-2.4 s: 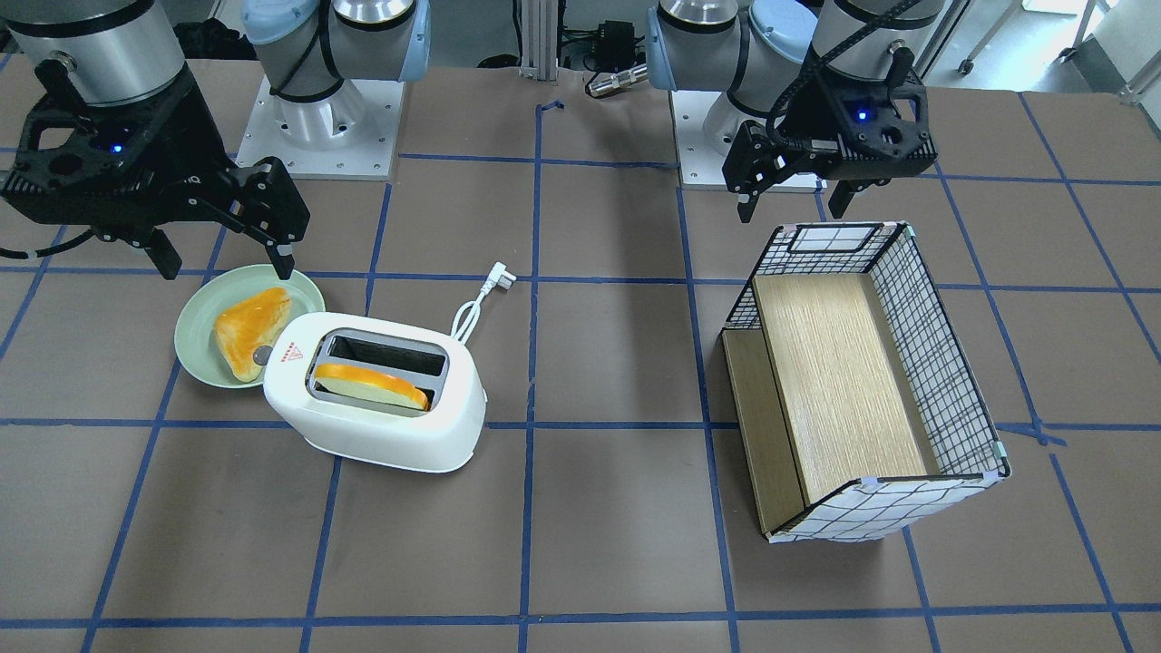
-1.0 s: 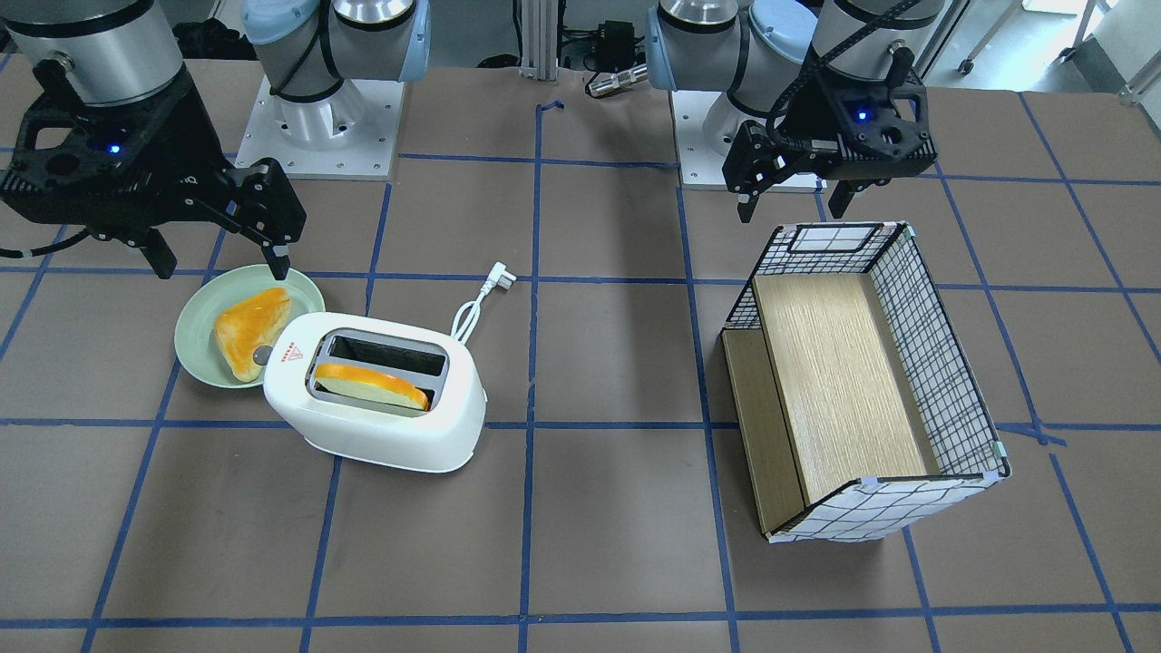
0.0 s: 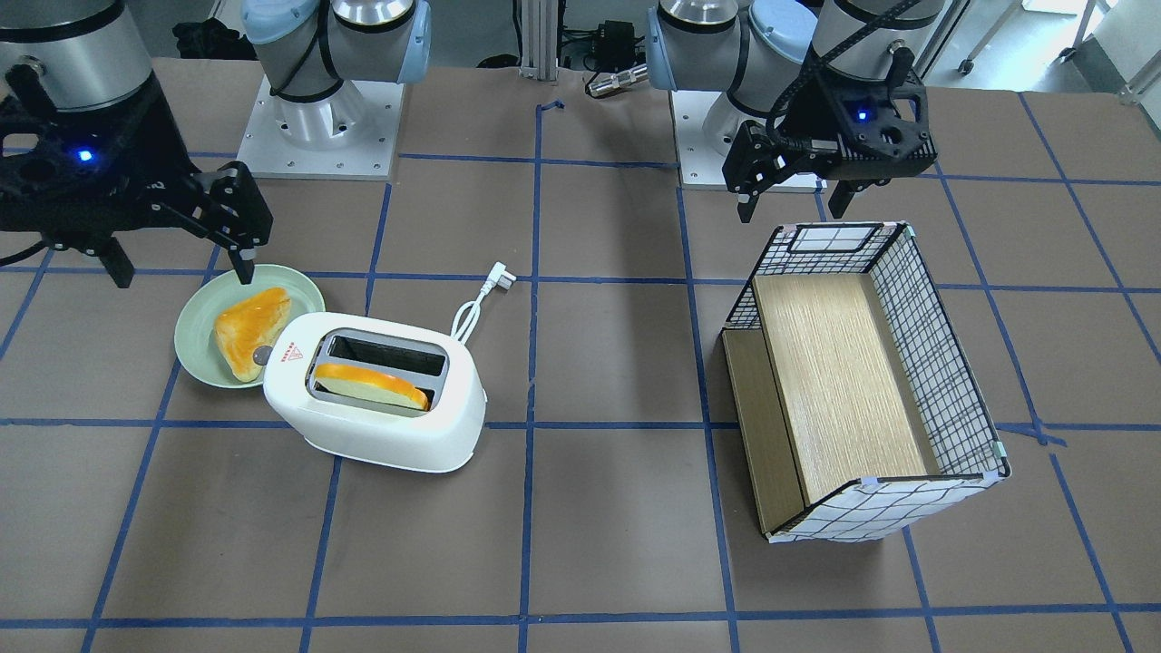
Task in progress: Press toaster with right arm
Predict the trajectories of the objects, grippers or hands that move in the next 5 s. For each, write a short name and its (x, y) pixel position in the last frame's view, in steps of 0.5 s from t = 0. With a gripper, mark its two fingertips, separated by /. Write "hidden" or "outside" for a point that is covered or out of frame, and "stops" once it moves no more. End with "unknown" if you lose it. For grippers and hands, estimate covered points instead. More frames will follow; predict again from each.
robot's right gripper: (224, 280)/(112, 284) (115, 281)/(61, 288) (187, 288)/(186, 288) (212, 356)/(212, 356) (213, 394)/(213, 394) (252, 384)/(252, 384) (260, 363)/(260, 364) (240, 352)/(240, 352) (246, 346)/(246, 346) (258, 342)/(258, 342) (264, 344)/(263, 344)

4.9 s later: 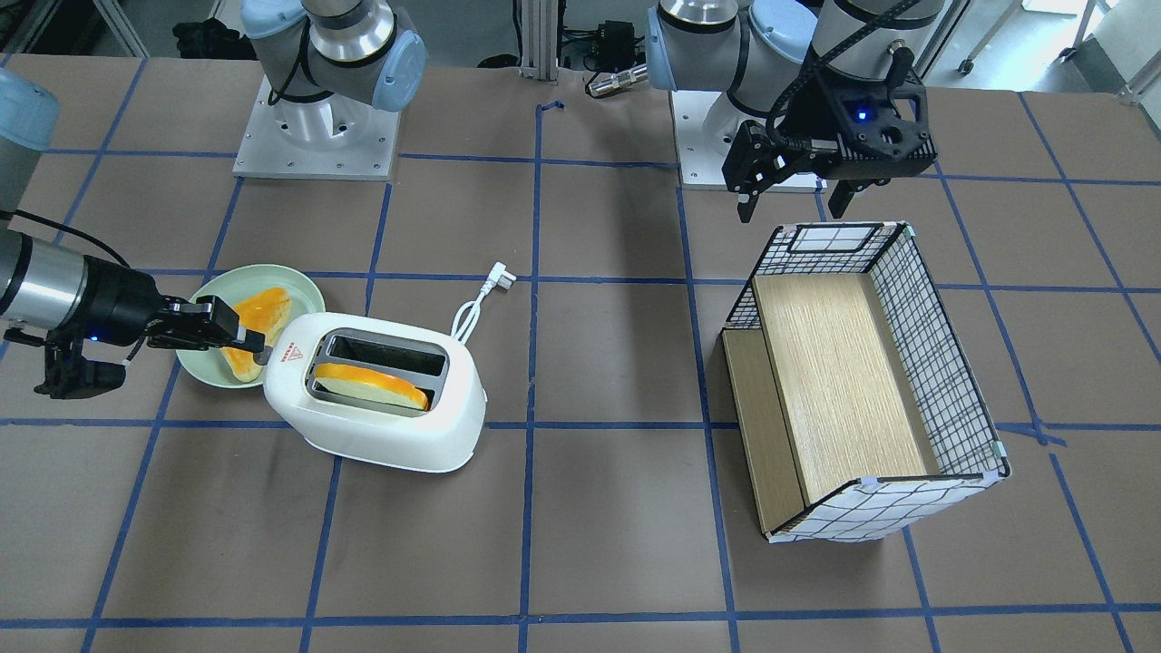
robot's right gripper: (263, 344)/(263, 344) (264, 348)/(264, 348) (263, 356)/(263, 356) (266, 361)/(266, 361) (275, 361)/(275, 361) (278, 367)/(278, 367) (274, 366)/(274, 367) (239, 355)/(239, 355) (172, 305)/(166, 305) (116, 276)/(78, 270) (220, 268)/(129, 248)

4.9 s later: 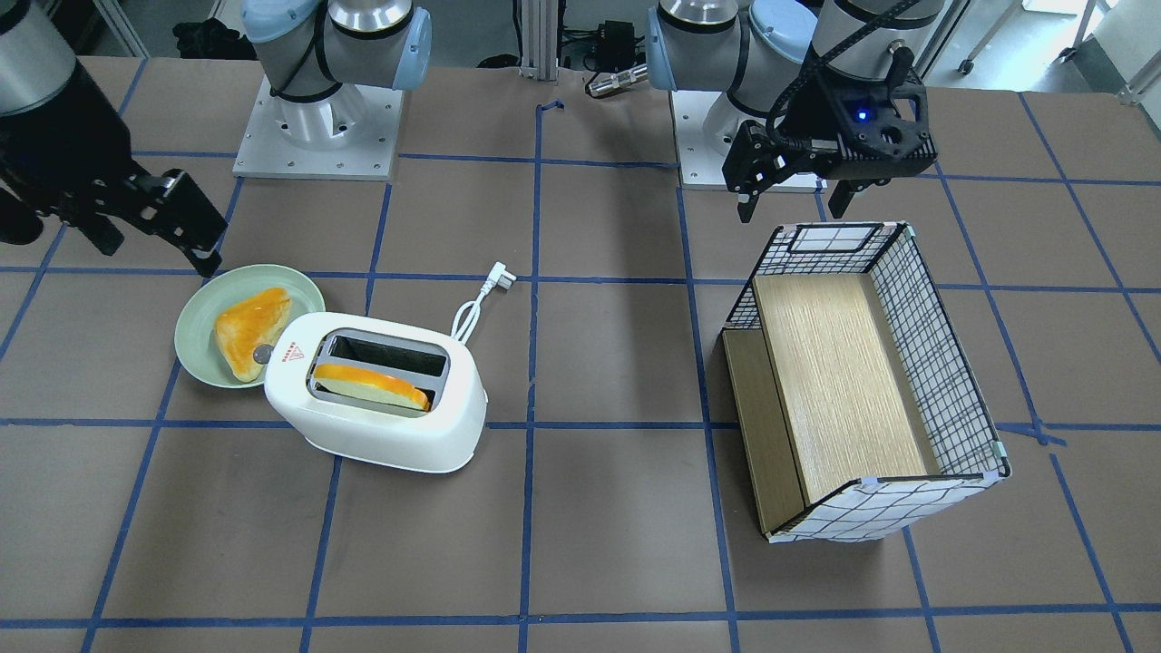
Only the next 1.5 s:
robot's right gripper: (208, 268)/(118, 248) (297, 276)/(199, 266) (319, 275)/(215, 283) (305, 269)/(203, 275)

